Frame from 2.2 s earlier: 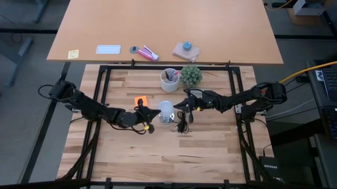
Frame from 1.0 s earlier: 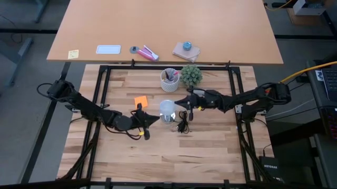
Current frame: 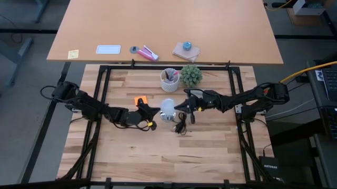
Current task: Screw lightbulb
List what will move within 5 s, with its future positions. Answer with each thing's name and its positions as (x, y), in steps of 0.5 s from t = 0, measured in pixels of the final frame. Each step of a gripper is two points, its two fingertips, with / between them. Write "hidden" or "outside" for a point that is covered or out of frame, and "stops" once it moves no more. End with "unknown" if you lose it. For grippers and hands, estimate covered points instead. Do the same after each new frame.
robot's left gripper: (161, 108)/(161, 108) (160, 106)/(160, 106) (159, 112)/(159, 112) (161, 110)/(161, 110) (161, 105)/(161, 105) (160, 99)/(160, 99) (160, 99)/(160, 99) (163, 113)/(163, 113) (162, 107)/(162, 107) (160, 102)/(160, 102) (158, 106)/(158, 106)
robot's right gripper: (174, 109)/(174, 109) (174, 105)/(174, 105) (175, 99)/(175, 99) (175, 101)/(175, 100) (175, 103)/(175, 102) (174, 107)/(174, 107) (174, 101)/(174, 101) (175, 99)/(175, 99) (175, 104)/(175, 104) (174, 107)/(174, 107) (175, 94)/(175, 94)

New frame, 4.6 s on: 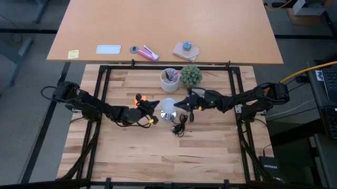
robot's left gripper: (160, 101)/(160, 101) (160, 111)/(160, 111) (162, 110)/(162, 110) (161, 106)/(161, 106) (159, 101)/(159, 101) (154, 98)/(154, 98) (160, 114)/(160, 114) (161, 107)/(161, 107) (159, 102)/(159, 102) (160, 107)/(160, 107) (160, 107)/(160, 107)
robot's right gripper: (174, 105)/(174, 105) (176, 95)/(176, 95) (175, 101)/(176, 100) (175, 103)/(175, 103) (175, 111)/(175, 110) (176, 104)/(176, 103) (176, 98)/(176, 98) (175, 104)/(175, 104) (175, 105)/(175, 105) (176, 96)/(176, 95) (176, 100)/(176, 100)

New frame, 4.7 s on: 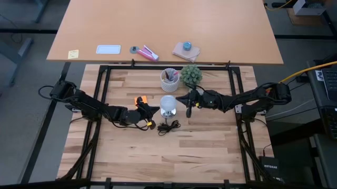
robot's left gripper: (160, 108)/(160, 108) (160, 105)/(160, 105) (159, 98)/(159, 98) (160, 105)/(160, 105) (160, 108)/(160, 108) (159, 102)/(159, 102) (158, 95)/(158, 95) (158, 89)/(158, 89) (160, 94)/(160, 94) (160, 97)/(160, 97) (160, 101)/(160, 101)
robot's right gripper: (176, 98)/(176, 98) (175, 101)/(176, 101) (175, 104)/(175, 103) (176, 95)/(176, 95) (175, 99)/(175, 98) (175, 103)/(175, 103) (174, 106)/(174, 105) (180, 109)/(180, 109) (177, 111)/(177, 111) (174, 111)/(174, 111) (174, 107)/(174, 106)

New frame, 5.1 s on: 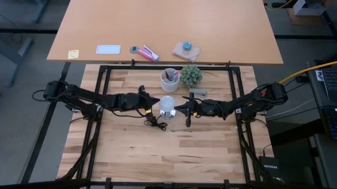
robot's left gripper: (160, 102)/(160, 102) (161, 111)/(161, 111) (162, 100)/(162, 100) (162, 94)/(162, 94) (162, 100)/(162, 100) (163, 109)/(163, 109) (163, 106)/(163, 106) (162, 93)/(162, 93) (164, 98)/(164, 98) (165, 107)/(165, 107) (165, 107)/(165, 107)
robot's right gripper: (174, 106)/(174, 106) (176, 101)/(176, 100) (175, 103)/(176, 102) (174, 113)/(174, 113) (175, 108)/(175, 108) (176, 98)/(176, 97) (177, 93)/(177, 92) (175, 112)/(175, 112) (175, 107)/(175, 107) (178, 103)/(178, 102) (178, 98)/(178, 97)

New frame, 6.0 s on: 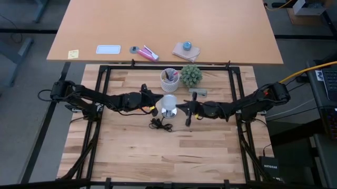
robot's left gripper: (164, 96)/(164, 96) (164, 100)/(164, 100) (164, 107)/(164, 107) (164, 106)/(164, 106) (163, 100)/(163, 100) (161, 93)/(161, 93) (161, 100)/(161, 100) (162, 108)/(162, 108) (163, 100)/(163, 100) (164, 94)/(164, 94) (164, 99)/(164, 99)
robot's right gripper: (176, 106)/(176, 106) (176, 100)/(177, 100) (177, 96)/(177, 96) (177, 95)/(177, 95) (175, 109)/(175, 108) (176, 111)/(176, 110) (176, 107)/(176, 106) (178, 103)/(178, 102) (179, 99)/(179, 99) (176, 111)/(176, 111) (176, 105)/(177, 104)

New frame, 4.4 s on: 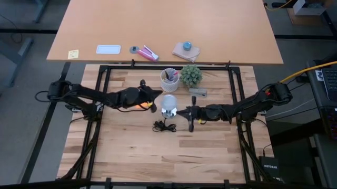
robot's left gripper: (162, 91)/(162, 91) (164, 98)/(164, 98) (165, 104)/(165, 104) (165, 104)/(165, 104) (166, 98)/(166, 98) (165, 93)/(165, 93) (161, 91)/(161, 91) (162, 95)/(162, 95) (163, 99)/(163, 99) (164, 105)/(164, 105) (163, 106)/(163, 106)
robot's right gripper: (176, 112)/(176, 112) (177, 106)/(177, 106) (177, 102)/(178, 101) (177, 96)/(177, 96) (177, 93)/(178, 92) (177, 96)/(177, 95) (176, 105)/(176, 105) (176, 110)/(176, 110) (178, 105)/(178, 105) (179, 100)/(179, 100) (179, 95)/(179, 95)

